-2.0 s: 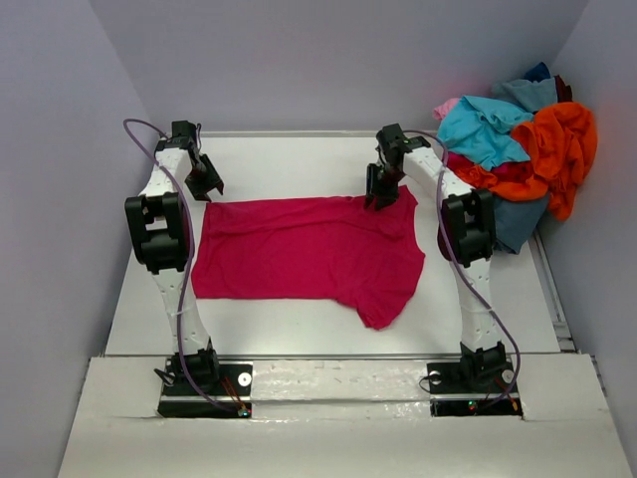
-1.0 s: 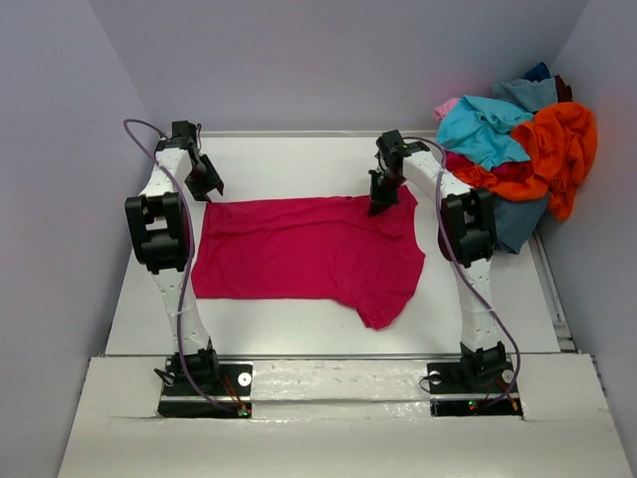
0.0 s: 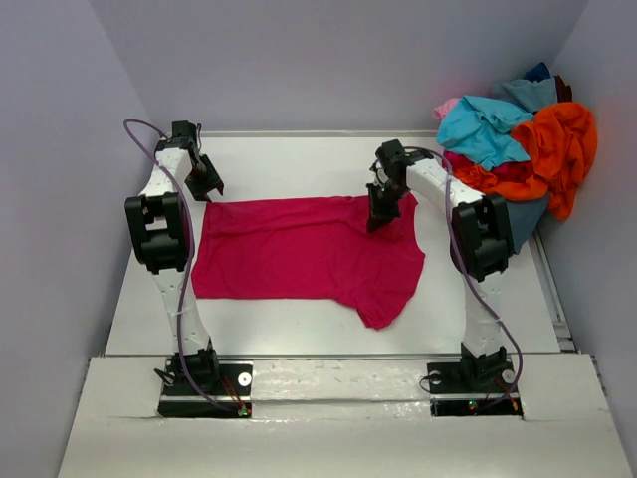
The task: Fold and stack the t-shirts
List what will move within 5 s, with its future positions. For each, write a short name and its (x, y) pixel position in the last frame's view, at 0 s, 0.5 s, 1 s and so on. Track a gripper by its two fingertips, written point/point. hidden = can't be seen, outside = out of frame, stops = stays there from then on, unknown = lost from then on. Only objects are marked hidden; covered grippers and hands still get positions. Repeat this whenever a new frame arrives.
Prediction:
crimson t-shirt: (315, 252) (315, 252) (315, 252) (315, 252) (315, 252) (315, 252) (314, 251) (314, 250) (314, 249) (313, 241) (313, 232)
left gripper: (210, 201)/(222, 194) (210, 201)/(222, 194) (210, 202)/(222, 195) (211, 202)/(223, 195) (212, 205)/(225, 199) (220, 210)/(233, 203) (225, 212)/(237, 205) (224, 212)/(237, 205) (224, 212)/(236, 205) (224, 204)/(236, 197) (226, 193)/(238, 186)
right gripper: (367, 232)/(370, 233) (350, 246)/(353, 246) (356, 220)/(363, 221) (362, 194)/(373, 196) (371, 191)/(381, 193) (381, 199)/(391, 202) (386, 203)/(396, 206) (389, 198)/(398, 202) (391, 194)/(400, 198) (392, 186)/(401, 191) (394, 177)/(404, 182)

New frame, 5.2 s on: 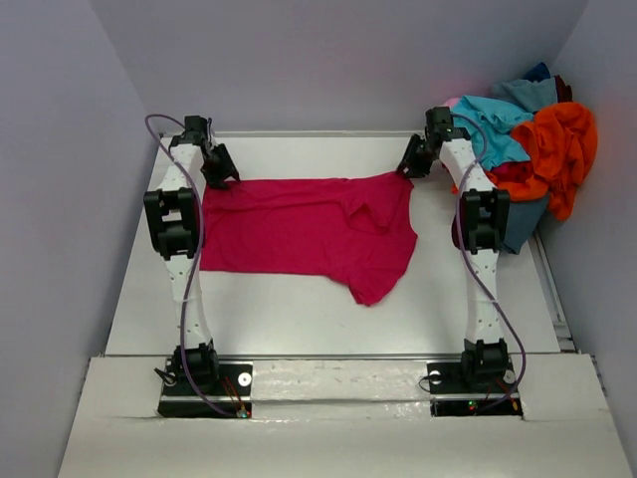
left gripper: (228, 189)/(240, 182) (223, 161)/(238, 153) (219, 187)/(235, 180) (220, 194)/(236, 187) (218, 195)/(234, 189) (219, 199)/(235, 193) (217, 201)/(233, 195) (216, 201)/(231, 195) (214, 201)/(229, 195) (213, 201)/(227, 195) (212, 199)/(221, 195)
right gripper: (395, 173)/(406, 178) (394, 174)/(407, 180) (385, 216)/(397, 221) (385, 228)/(396, 232) (380, 217)/(391, 222) (378, 216)/(389, 220) (380, 221)/(390, 226) (382, 224)/(390, 228) (384, 227)/(389, 229) (387, 228)/(390, 229) (391, 226)/(394, 227)

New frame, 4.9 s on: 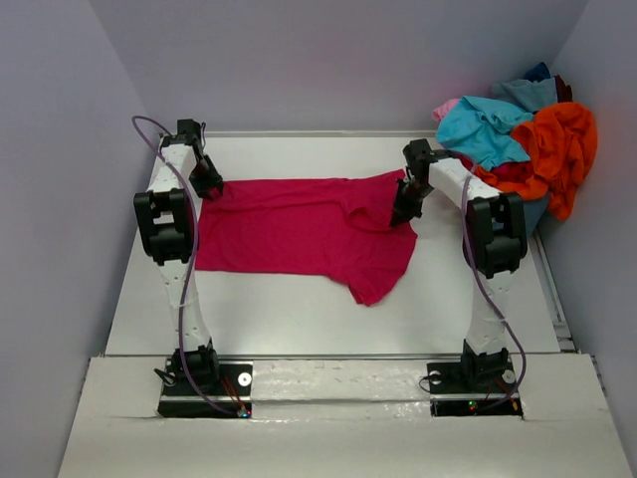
left gripper: (212, 199)/(222, 195) (213, 198)/(219, 195) (213, 198)/(217, 196) (209, 202)/(213, 200) (204, 206)/(210, 203) (206, 198)/(215, 194) (220, 185)/(231, 181) (227, 193)/(239, 189) (226, 190)/(240, 184) (222, 175)/(239, 166) (219, 178)/(239, 168)
right gripper: (389, 226)/(392, 227) (396, 227)/(399, 228) (402, 230)/(405, 231) (396, 229)/(408, 233) (395, 219)/(407, 224) (390, 195)/(401, 200) (382, 190)/(394, 195) (381, 189)/(393, 194) (382, 184)/(396, 190) (388, 176)/(403, 185) (390, 190)/(407, 200)

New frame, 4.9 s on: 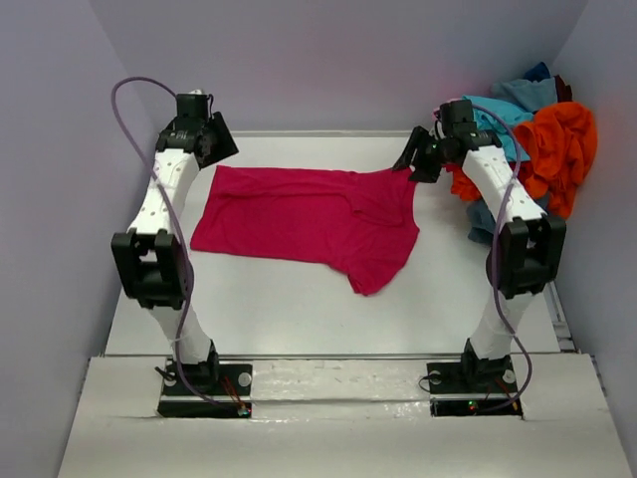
left gripper: (218, 162)/(238, 152) (225, 238)/(243, 228) (219, 232)/(235, 222) (220, 231)/(236, 221) (220, 230)/(236, 220) (220, 230)/(236, 220) (220, 232)/(236, 222) stops
right gripper: (392, 170)/(409, 180) (381, 270)/(398, 278) (376, 296)/(393, 304) (368, 287)/(383, 296) (367, 281)/(374, 286) (362, 253)/(365, 255) (354, 230)/(358, 232) (357, 228)/(362, 230) (366, 230)/(373, 233) (375, 233)/(385, 237) (374, 229)/(384, 234)

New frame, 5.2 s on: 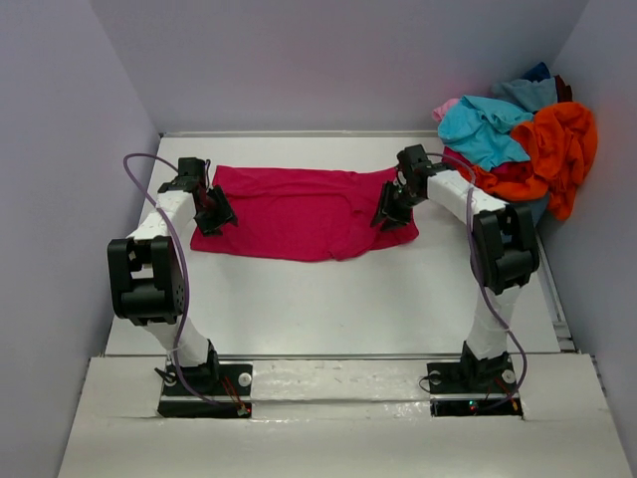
left gripper: (222, 235)/(238, 225) (222, 235)/(238, 225) (222, 235)/(238, 225) (222, 236)/(238, 226) (222, 237)/(238, 227) (221, 238)/(236, 229) (217, 239)/(233, 230) (216, 240)/(232, 230) (206, 245)/(222, 233) (196, 250)/(212, 236) (190, 254)/(204, 240)
right gripper: (370, 226)/(380, 231) (366, 231)/(376, 236) (370, 232)/(380, 236) (372, 234)/(382, 237) (373, 235)/(384, 238) (375, 237)/(385, 239) (375, 238)/(385, 240) (374, 229)/(383, 232) stops

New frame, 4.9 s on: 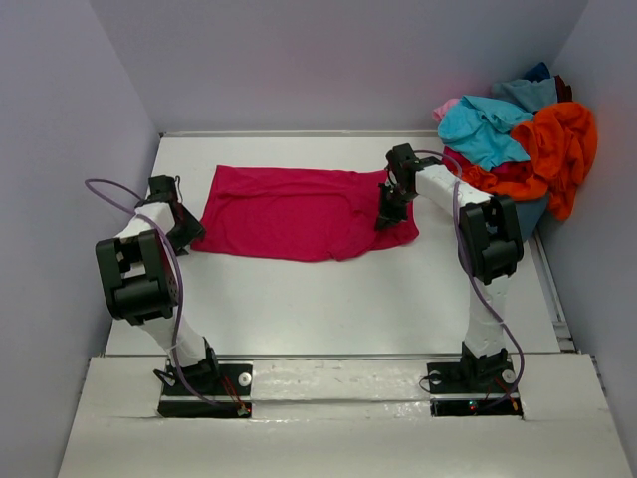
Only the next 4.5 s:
left gripper: (188, 254)/(204, 239) (196, 253)/(206, 243) (199, 249)/(202, 246) (199, 246)/(202, 243) (199, 242)/(202, 239) (199, 240)/(202, 237) (198, 239)/(201, 236) (194, 216)/(197, 213) (198, 211)/(201, 208) (196, 200)/(199, 197)
right gripper: (375, 229)/(378, 230) (375, 229)/(378, 230) (375, 229)/(378, 230) (380, 228)/(383, 229) (386, 238)/(389, 239) (385, 244)/(388, 245) (383, 250)/(386, 251) (381, 237)/(384, 238) (383, 218)/(386, 219) (396, 201)/(399, 202)

